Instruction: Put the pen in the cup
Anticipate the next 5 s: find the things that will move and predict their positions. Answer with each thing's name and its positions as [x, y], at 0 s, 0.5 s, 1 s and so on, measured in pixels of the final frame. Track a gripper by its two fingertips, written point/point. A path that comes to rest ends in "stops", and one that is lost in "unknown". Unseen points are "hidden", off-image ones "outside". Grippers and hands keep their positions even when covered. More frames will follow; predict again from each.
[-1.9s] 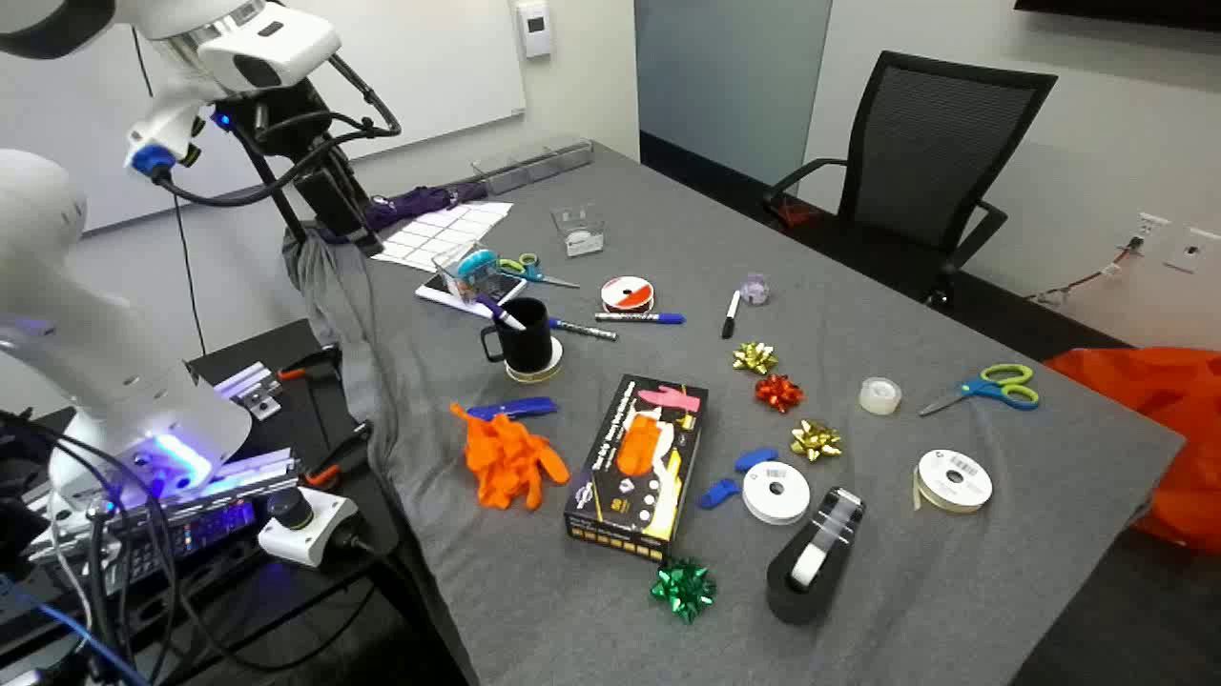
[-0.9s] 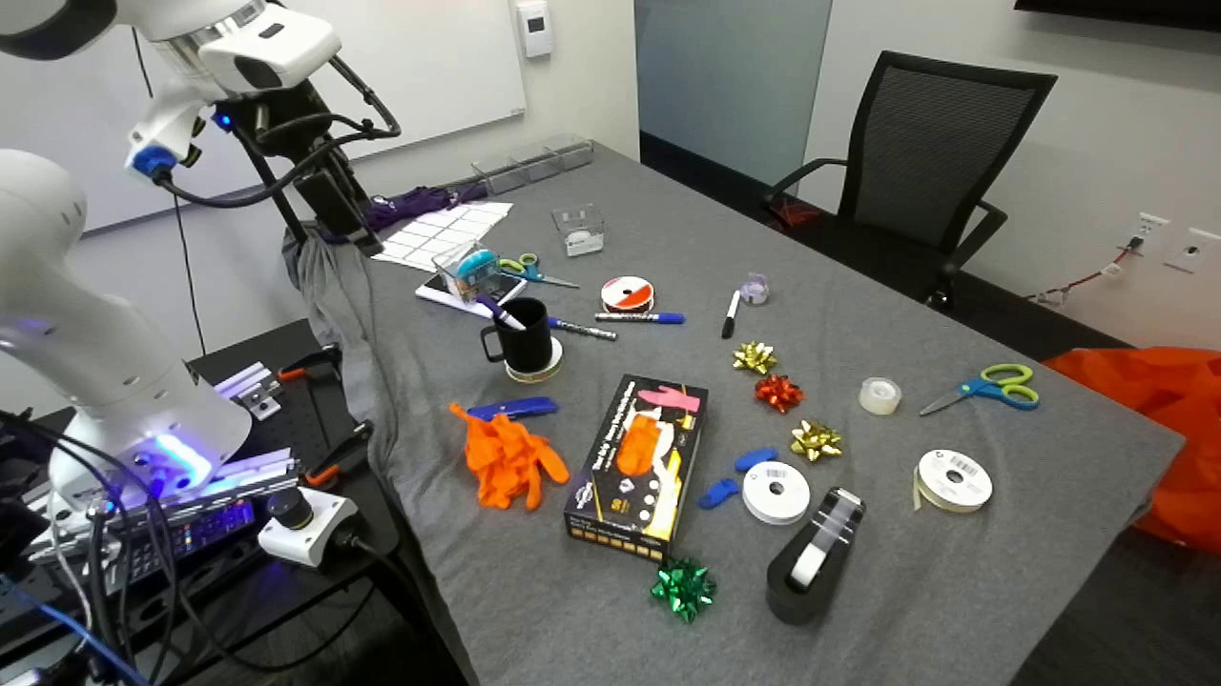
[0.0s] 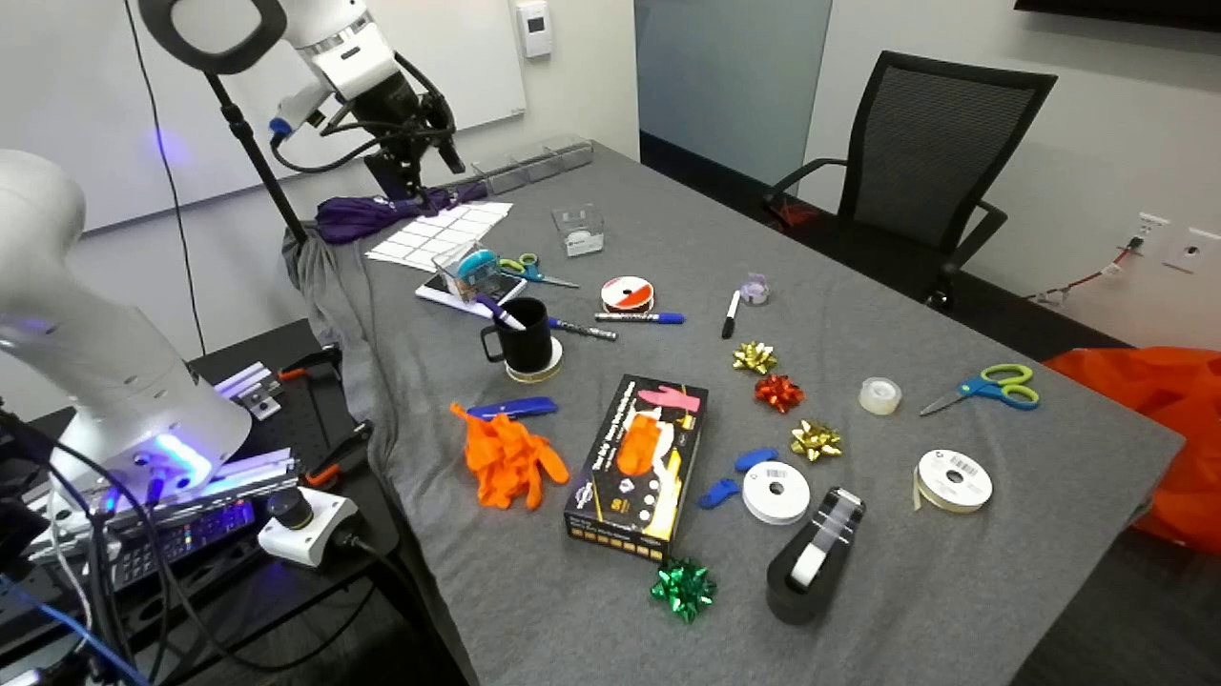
gripper: [435, 211]/[458, 171] [461, 225]/[501, 192] [480, 223]/[529, 201] [476, 210]/[520, 194] [483, 200]/[524, 182] [510, 208]/[543, 187] [568, 261]/[589, 237] [604, 306]/[620, 282] [615, 340]/[629, 314] [597, 346]/[614, 319] [591, 342]/[606, 319]

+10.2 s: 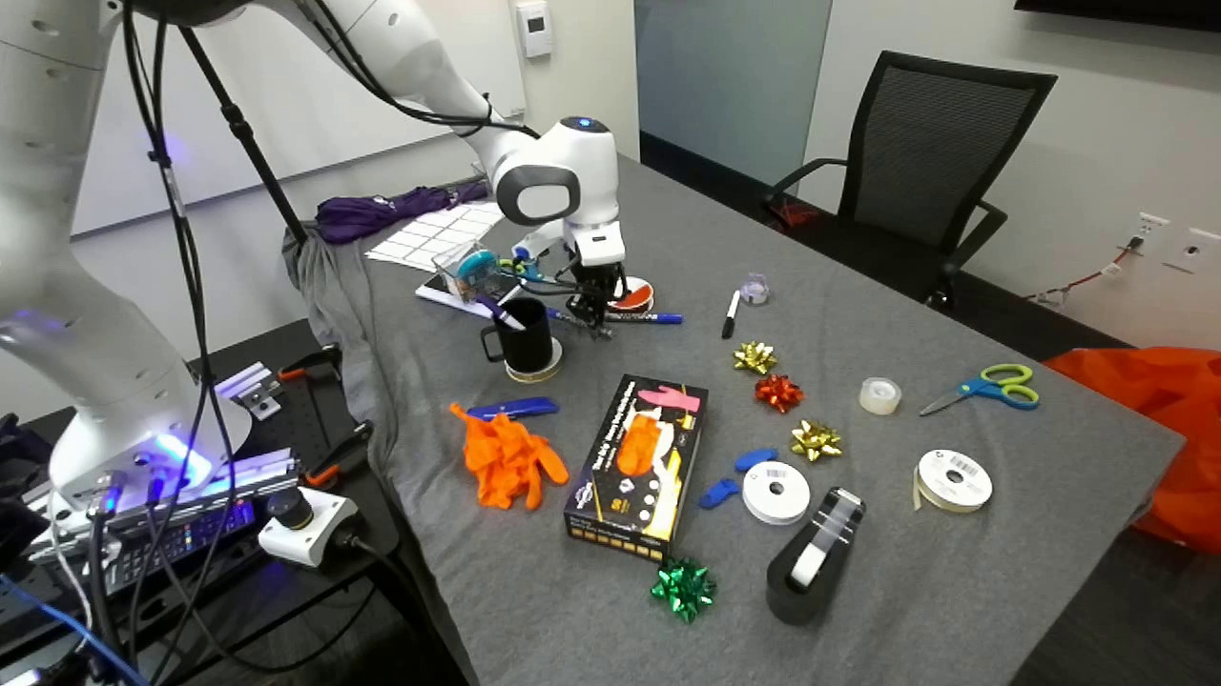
grey pen with blue cap: [578, 322] [548, 281] [523, 268] [495, 268] [478, 272] [479, 273] [488, 277] [494, 290] [495, 297] stops
gripper: [595, 333]/[600, 328] [572, 294]/[577, 290] [549, 281]/[554, 277] [521, 285]/[526, 281] [504, 295]/[509, 291] [502, 298]/[507, 293] [521, 302]/[525, 296] [523, 323]/[527, 317] [519, 329]/[527, 317] [516, 333]/[533, 305] [501, 323]/[521, 293]

